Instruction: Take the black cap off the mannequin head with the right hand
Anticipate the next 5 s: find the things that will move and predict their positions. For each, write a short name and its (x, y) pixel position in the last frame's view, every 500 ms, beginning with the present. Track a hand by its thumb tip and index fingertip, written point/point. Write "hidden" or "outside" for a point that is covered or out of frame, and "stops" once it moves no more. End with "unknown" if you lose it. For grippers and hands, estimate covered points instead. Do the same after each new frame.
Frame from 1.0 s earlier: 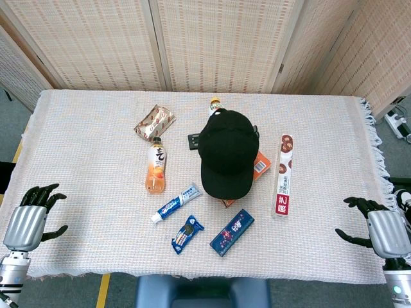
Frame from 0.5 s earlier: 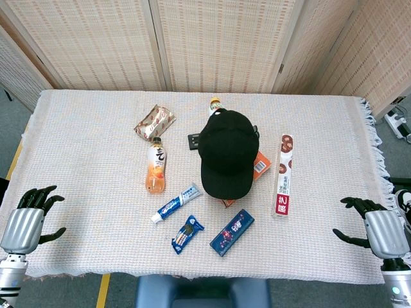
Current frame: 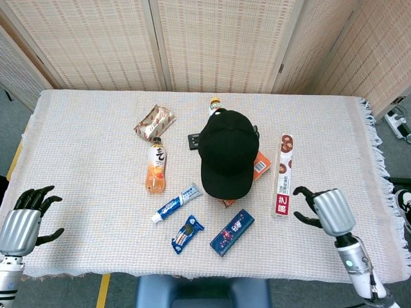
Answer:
black baseball cap: (228, 153) (228, 153) (228, 153) (228, 153) (229, 146) (231, 119) (254, 98) (286, 111) (290, 141) (285, 148) (284, 151)
left robot hand: (64, 229)/(62, 200) (62, 230)/(61, 200) (61, 230)/(60, 200) (58, 230)/(57, 200) (60, 229)/(58, 199) (60, 230)/(59, 200) (63, 230)/(62, 200) (68, 230)/(69, 201) stops
right robot hand: (294, 213)/(293, 194) (258, 204)/(254, 186) (243, 198)/(241, 182) (239, 193)/(234, 182) (245, 182)/(243, 170) (251, 142)/(252, 133) (271, 121)/(273, 108) (305, 133)/(306, 120) (307, 162)/(308, 148) (294, 169)/(294, 155) (290, 192)/(294, 160)

